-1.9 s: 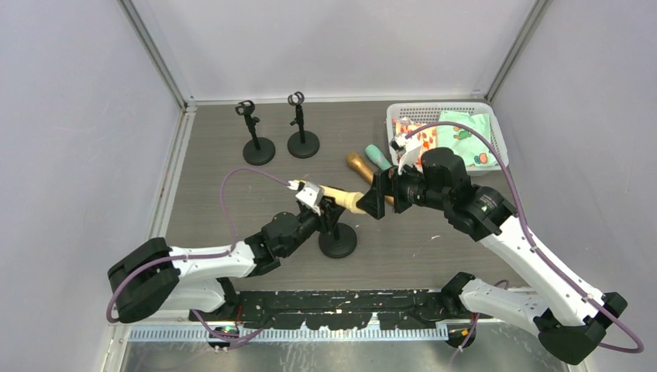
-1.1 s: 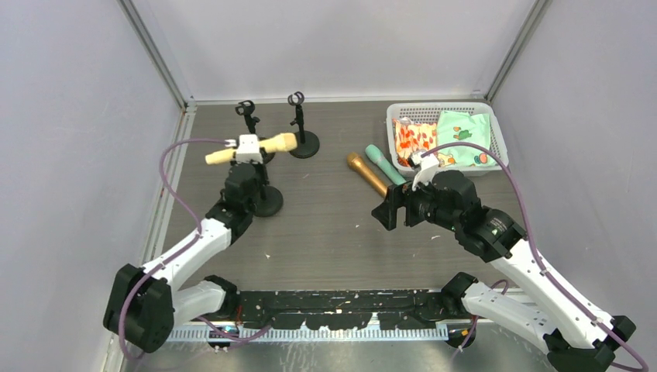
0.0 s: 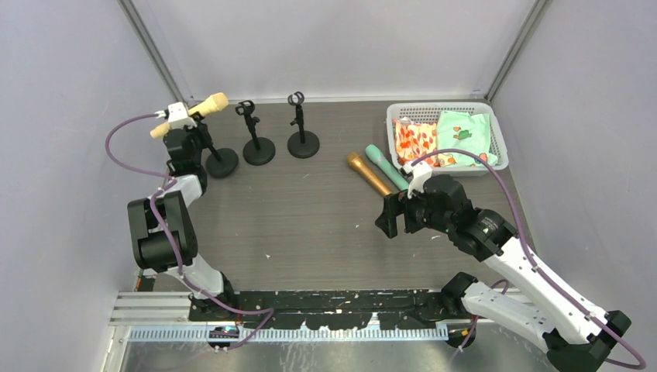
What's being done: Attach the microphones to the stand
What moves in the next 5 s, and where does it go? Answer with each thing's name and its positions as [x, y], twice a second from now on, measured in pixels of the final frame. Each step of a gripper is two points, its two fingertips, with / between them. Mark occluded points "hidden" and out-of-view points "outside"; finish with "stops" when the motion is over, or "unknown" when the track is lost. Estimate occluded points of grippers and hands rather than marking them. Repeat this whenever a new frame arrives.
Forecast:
black microphone stand: [255, 137] [255, 137] [255, 137] [255, 137] [255, 137] [255, 137] [255, 136] [255, 135] [258, 133] [267, 144] [288, 175]
robot's left gripper: [196, 126]/[203, 124] [196, 129]/[204, 128] [193, 144]/[211, 139] [183, 157]/[205, 143] [193, 180]/[212, 163] [245, 184]/[270, 178] [252, 157]/[275, 155] [252, 140]/[272, 136] [258, 133]/[265, 131] [266, 145]/[269, 144] [279, 177]/[283, 177]
robot's right gripper: [377, 222]/[403, 210] [376, 224]/[402, 211] [376, 223]/[401, 210] [377, 217]/[404, 206] [370, 186]/[399, 183] [368, 181]/[396, 177] [376, 183]/[405, 179] [377, 187]/[407, 181] [379, 187]/[406, 182] [379, 191]/[406, 185] [381, 193]/[407, 186]

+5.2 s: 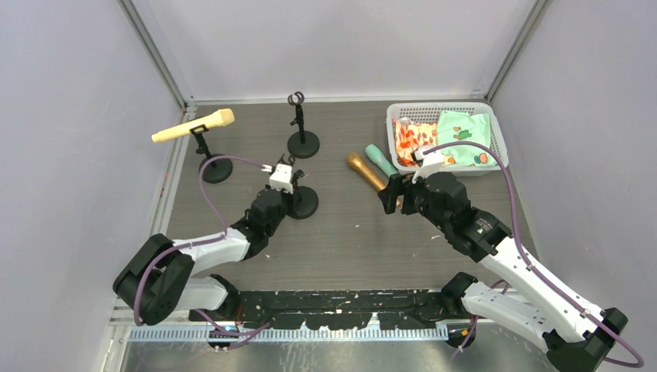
black microphone stand: [297, 188] [309, 198] [313, 201] stops
gold microphone: [374, 180] [374, 180] [374, 180] [374, 180] [374, 180] [374, 180] [370, 184] [374, 173] [389, 155] [399, 158] [401, 158]
robot's left gripper: [294, 189]/[297, 190] [308, 197]/[316, 200] [294, 195]/[313, 203] [270, 211]/[292, 211] [265, 217]/[288, 214] [267, 216]/[290, 215] [264, 215]/[288, 211] [250, 193]/[278, 191] [294, 183]/[320, 199] [347, 174]/[374, 198] [370, 175]/[393, 194]
robot's right gripper: [380, 193]/[406, 186] [381, 195]/[409, 190] [378, 197]/[407, 195] [368, 190]/[395, 186] [359, 183]/[381, 175] [360, 182]/[378, 173] [360, 181]/[369, 177] [363, 167]/[375, 164] [384, 146]/[394, 146] [388, 149]/[393, 151] [388, 152]/[392, 154]

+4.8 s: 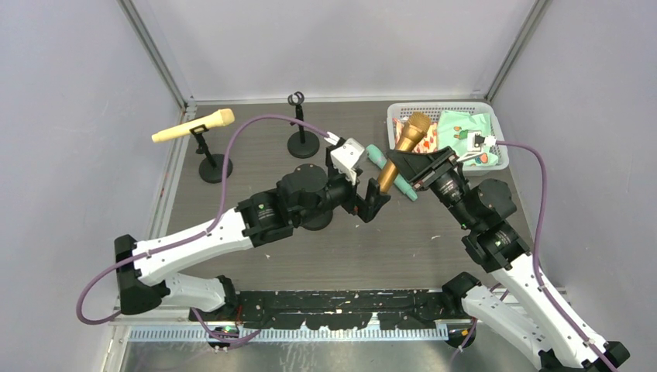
gold microphone: [401, 158] [398, 158] [380, 161] [365, 184] [365, 201] [369, 204] [368, 185] [373, 172] [369, 158] [369, 156] [376, 155]
robot's left gripper: [363, 172]/[390, 195] [379, 182]/[387, 190] [360, 185]/[369, 192] [339, 206]/[345, 216] [330, 217]/[335, 228] [340, 211]/[343, 223] [342, 197]/[347, 209] [347, 193]/[353, 203] [348, 182]/[357, 190] [350, 179]/[358, 187] [331, 169]/[356, 186]
robot's right gripper: [390, 151]/[394, 153] [388, 153]/[392, 155] [390, 160]/[408, 166] [369, 187]/[390, 186] [364, 199]/[379, 195] [363, 198]/[376, 191] [370, 190]/[386, 183] [367, 146]/[378, 147] [362, 142]/[372, 143] [353, 143]/[361, 144] [358, 141]/[365, 142]

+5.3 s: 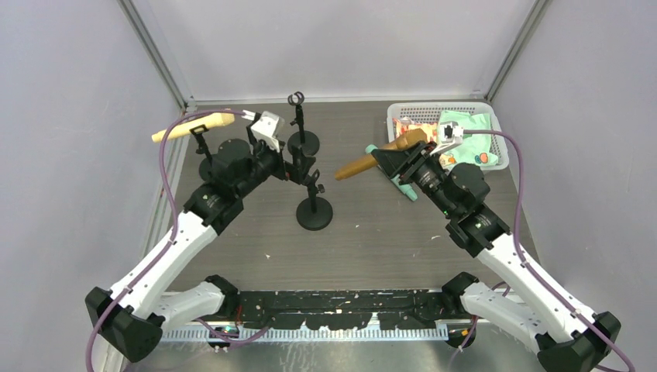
black microphone stand: [313, 201] [313, 201] [313, 201] [313, 201] [312, 199] [297, 190] [290, 186] stops
gold microphone: [382, 154] [394, 171] [398, 179] [400, 180] [403, 179] stops
robot's left gripper: [287, 144]/[316, 158] [301, 145]/[320, 166] [312, 157]/[325, 179] [317, 173]/[326, 188] [319, 175]/[325, 185] [294, 160]/[310, 162] [282, 158]/[301, 154] [274, 152]/[300, 150] [286, 149]/[306, 155] [289, 162]/[305, 167] [290, 160]/[300, 162]
robot's right gripper: [375, 150]/[383, 150] [387, 171]/[396, 170] [390, 175]/[400, 174] [391, 177]/[401, 176] [394, 176]/[404, 175] stops

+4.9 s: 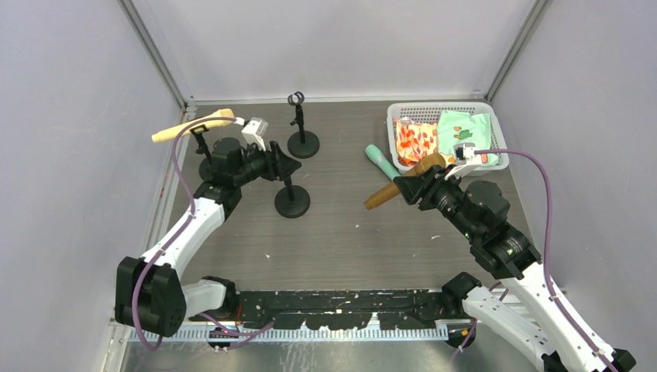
black microphone stand: [291, 188] [301, 190] [304, 189] [305, 189] [305, 189] [305, 189] [307, 189] [313, 190] [321, 196] [331, 202] [335, 200]
gold microphone: [406, 181] [407, 181] [409, 180] [413, 177] [414, 178] [413, 180] [412, 181] [411, 180] [410, 172] [401, 164] [386, 160]
robot's left gripper: [289, 160]/[300, 163] [299, 162]/[311, 161] [301, 157]/[314, 155] [296, 147]/[322, 151] [287, 165]/[314, 174] [294, 165]/[316, 174] [304, 165]/[316, 171] [309, 165]/[315, 168] [322, 175]/[327, 178] [334, 180]/[339, 183] [338, 179]/[343, 182]
robot's right gripper: [396, 178]/[407, 177] [396, 178]/[407, 178] [401, 178]/[411, 178] [404, 174]/[415, 175] [405, 176]/[416, 177] [404, 177]/[415, 178] [402, 178]/[413, 179] [402, 179]/[414, 180] [399, 169]/[410, 169] [394, 157]/[403, 155] [378, 157]/[387, 154]

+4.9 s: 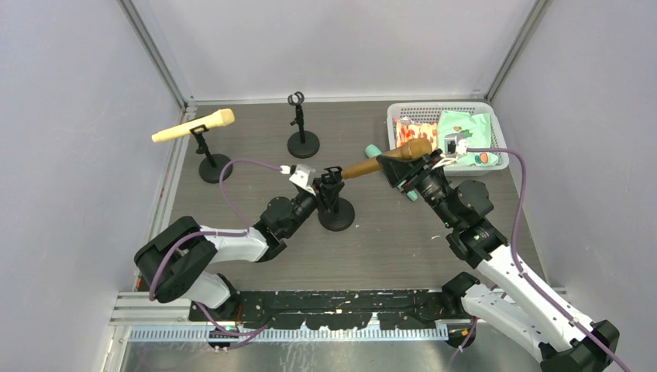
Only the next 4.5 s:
gold microphone: [388, 159] [381, 159] [377, 158] [372, 158] [366, 158] [362, 157] [360, 155] [360, 155] [360, 155] [367, 166]
robot's right gripper: [381, 155]/[390, 153] [375, 156]/[384, 153] [370, 155]/[379, 152] [364, 156]/[374, 152] [361, 155]/[371, 151] [354, 157]/[363, 153] [350, 153]/[360, 149] [352, 156]/[361, 152] [349, 155]/[359, 151] [361, 167]/[371, 163]

